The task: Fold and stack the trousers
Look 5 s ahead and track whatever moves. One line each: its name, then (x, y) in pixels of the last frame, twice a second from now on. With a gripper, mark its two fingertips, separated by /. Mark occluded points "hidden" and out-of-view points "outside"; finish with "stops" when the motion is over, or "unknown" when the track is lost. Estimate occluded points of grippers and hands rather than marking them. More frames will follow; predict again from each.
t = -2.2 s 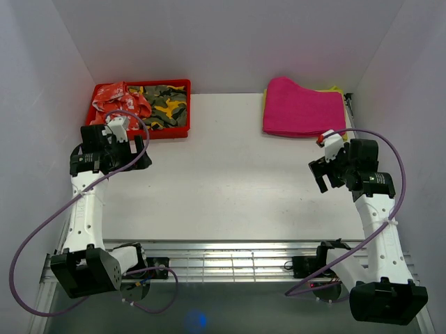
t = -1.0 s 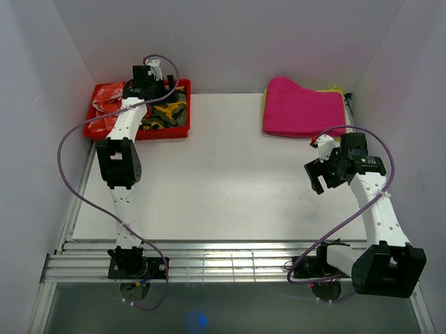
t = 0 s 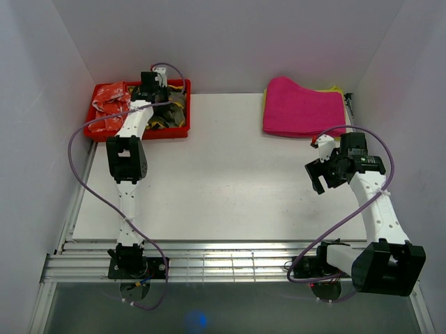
camouflage trousers: (162, 106) (166, 87) (182, 88) (211, 160) (209, 167) (206, 170) (205, 174) (206, 174) (206, 173) (206, 173) (217, 173)
robot's left gripper: (169, 105)/(169, 105) (151, 46)/(151, 46) (163, 21)/(163, 21) (201, 122)/(201, 122) (195, 129)/(195, 129) (173, 142)/(173, 142) (177, 167)/(177, 167) (187, 157)/(187, 157) (188, 152)/(188, 152) (198, 139)/(198, 139) (203, 136)/(203, 136)
robot's right gripper: (315, 188)/(335, 178) (314, 186)/(334, 176) (314, 179)/(334, 168) (310, 179)/(329, 168) (294, 186)/(310, 174) (264, 201)/(271, 194) (244, 148)/(253, 140) (257, 168)/(268, 157) (234, 207)/(240, 194) (218, 198)/(227, 182) (221, 184)/(222, 183)

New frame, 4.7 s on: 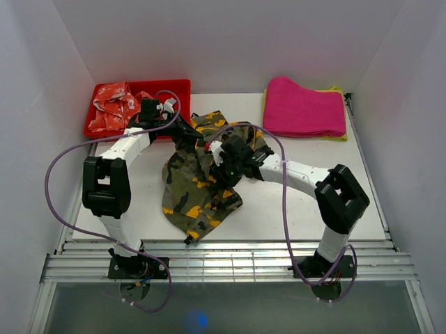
camouflage trousers: (206, 173) (224, 174) (260, 185) (274, 184) (283, 182) (267, 182) (255, 182) (251, 182) (251, 182) (249, 183) (243, 184)
robot's left gripper: (203, 136)/(203, 136) (190, 131)/(197, 129) (181, 131)/(190, 136) (205, 134)/(217, 141) (212, 152)/(213, 153) (145, 168)/(145, 168) (111, 148)/(112, 148) (185, 102)/(195, 112) (219, 132)/(230, 140) (219, 137)/(220, 138) (182, 105)/(182, 105)
robot's right gripper: (219, 186)/(222, 183) (270, 175)/(271, 175) (326, 190)/(326, 190) (339, 183)/(340, 183) (351, 171)/(352, 171) (347, 173)/(347, 172) (335, 174)/(335, 174) (330, 177)/(330, 177) (331, 181)/(331, 181) (331, 180)/(331, 180) (332, 177)/(332, 177)

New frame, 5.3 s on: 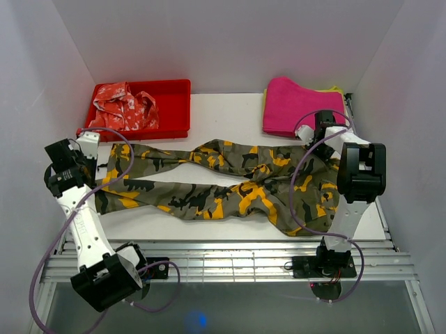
robot's left gripper: (87, 177)/(87, 177) (95, 177)/(104, 178) (92, 185)/(107, 188) (103, 207)/(117, 210) (105, 206)/(119, 206) (110, 214)/(120, 214) (105, 224)/(106, 224) (100, 205)/(106, 206) (109, 193)/(119, 193) (89, 202)/(102, 198) (94, 198)/(104, 194)
robot's right gripper: (328, 159)/(328, 159) (321, 153)/(333, 139) (284, 181)/(287, 164) (235, 221)/(229, 203) (213, 216)/(210, 197) (211, 217)/(211, 217) (230, 171)/(230, 171) (238, 169)/(238, 169) (237, 165)/(237, 165) (238, 167)/(238, 167) (239, 168)/(239, 168)

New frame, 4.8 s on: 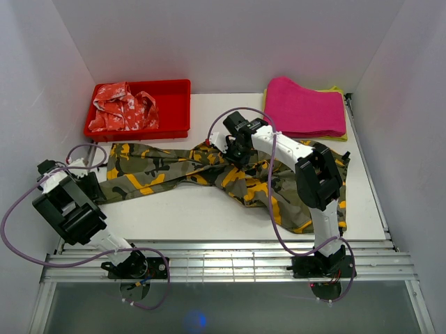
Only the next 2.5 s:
robot's left gripper: (94, 202)/(105, 198) (92, 197)/(103, 193) (98, 197)/(106, 194) (96, 196)/(96, 196) (84, 178)/(84, 178) (100, 168)/(100, 168)
robot's right gripper: (239, 167)/(239, 167) (239, 168)/(239, 168) (239, 168)/(239, 168) (243, 175)/(243, 175) (237, 179)/(237, 179) (237, 176)/(237, 176)

